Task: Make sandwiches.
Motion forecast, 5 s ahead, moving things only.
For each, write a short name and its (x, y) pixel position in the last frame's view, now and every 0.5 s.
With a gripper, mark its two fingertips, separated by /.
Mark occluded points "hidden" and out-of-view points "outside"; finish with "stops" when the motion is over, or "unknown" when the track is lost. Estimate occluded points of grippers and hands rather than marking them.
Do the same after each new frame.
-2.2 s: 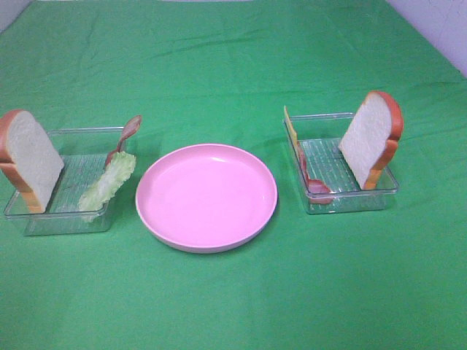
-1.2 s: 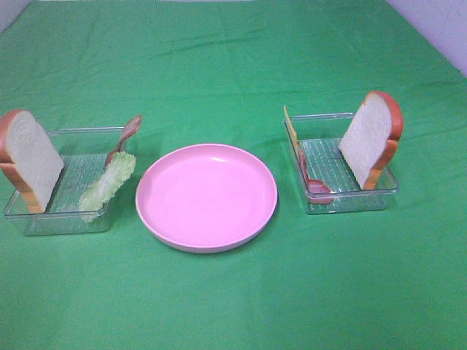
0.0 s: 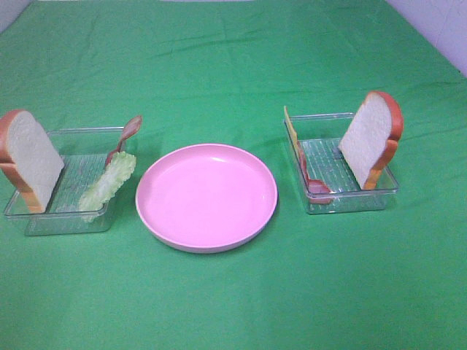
white bread slice: (29, 160) (29, 160) (29, 160) (29, 160) (29, 160) (24, 135) (16, 92) (67, 68) (167, 106) (217, 156) (220, 178)
left gripper: outside outside outside (0, 136)/(48, 138) (3, 139)/(45, 141) (3, 114)/(30, 115) (0, 68)/(8, 66) (30, 50)/(59, 39) (135, 92)/(164, 82) (190, 143)/(216, 135) (190, 161)/(227, 154)

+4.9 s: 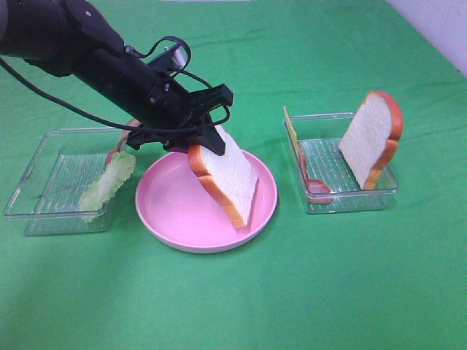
white bread slice: (223, 175) (211, 186) (202, 199) stops
green lettuce leaf: (107, 184) (107, 184) (107, 184) (107, 184) (107, 184) (104, 185) (103, 182) (111, 172) (193, 149) (232, 159) (235, 177)
left gripper: (198, 160)/(223, 155) (169, 158)/(231, 148) (135, 139)/(192, 136) (85, 147)/(147, 154) (85, 173)/(140, 183) (96, 177)/(132, 184) (110, 174)/(124, 177) (119, 162)/(127, 163) (192, 138)/(199, 138) (227, 149)/(233, 149) (225, 165)/(231, 166)

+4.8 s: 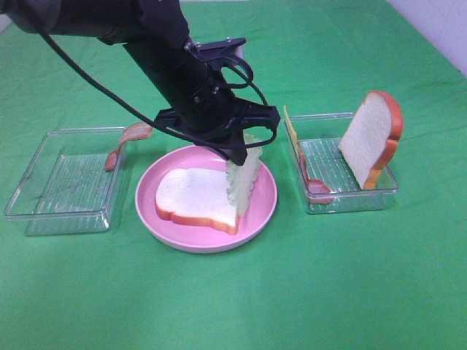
green lettuce leaf: (242, 174) (223, 182) (207, 190) (202, 194) stops
bacon strip: (125, 144) (125, 144) (125, 144) (125, 144) (125, 144) (125, 144) (125, 144) (122, 144) (119, 144) (125, 135) (168, 104)
left gripper: (236, 163)/(242, 164) (209, 168)/(215, 169) (181, 164)/(206, 170) (151, 123)/(200, 137) (110, 92)/(165, 113) (93, 103)/(150, 129) (97, 126)/(148, 153) (107, 132)/(137, 148) (117, 137)/(128, 142) (123, 128)/(128, 130) (149, 94)/(155, 96)

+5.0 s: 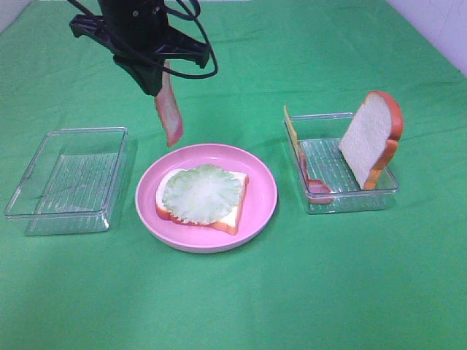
bacon strip: (168, 104) (241, 150) (230, 171) (225, 181) (222, 187) stops
left gripper: (149, 94)/(155, 96) (224, 138)/(230, 137) (209, 159)/(215, 158) (196, 158)/(213, 158) (189, 157)/(212, 157) outside outside outside outside outside outside

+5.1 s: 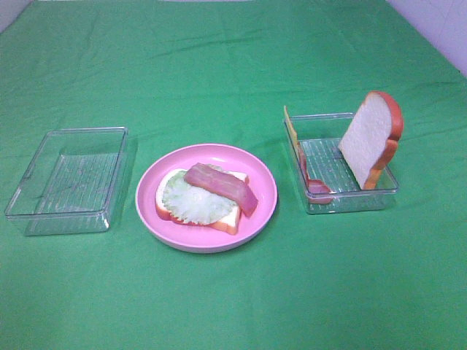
bacon strip: (312, 179) (312, 179) (312, 179) (312, 179) (312, 179) (312, 177) (314, 166) (289, 139) (201, 160) (166, 179) (177, 187)
right gripper: outside outside (377, 126)/(427, 133) (317, 134)/(362, 133) (304, 150)/(339, 148) (296, 160)/(319, 159) (304, 149)/(311, 149) (287, 118)/(292, 120) (199, 131)/(205, 135) (170, 144)/(183, 147) (190, 149)/(216, 149)

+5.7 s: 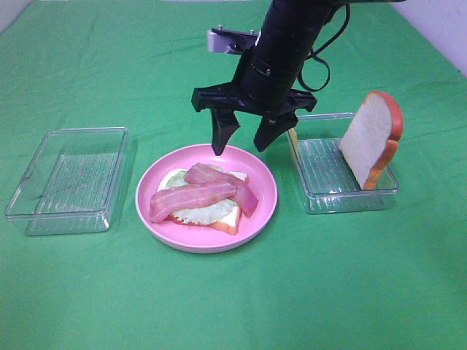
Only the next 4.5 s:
yellow cheese slice: (292, 135) (292, 135) (292, 135) (292, 135) (296, 136) (267, 95) (236, 120) (206, 150) (189, 178) (201, 191)
right gripper: (217, 155)/(260, 151) (251, 129)/(292, 123) (269, 118)/(305, 115) (278, 135)/(303, 133) (294, 133)/(298, 132) (267, 90)/(272, 90) (236, 111)/(241, 113) (206, 137)/(211, 141) (188, 159)/(198, 164) (198, 168)/(223, 173)

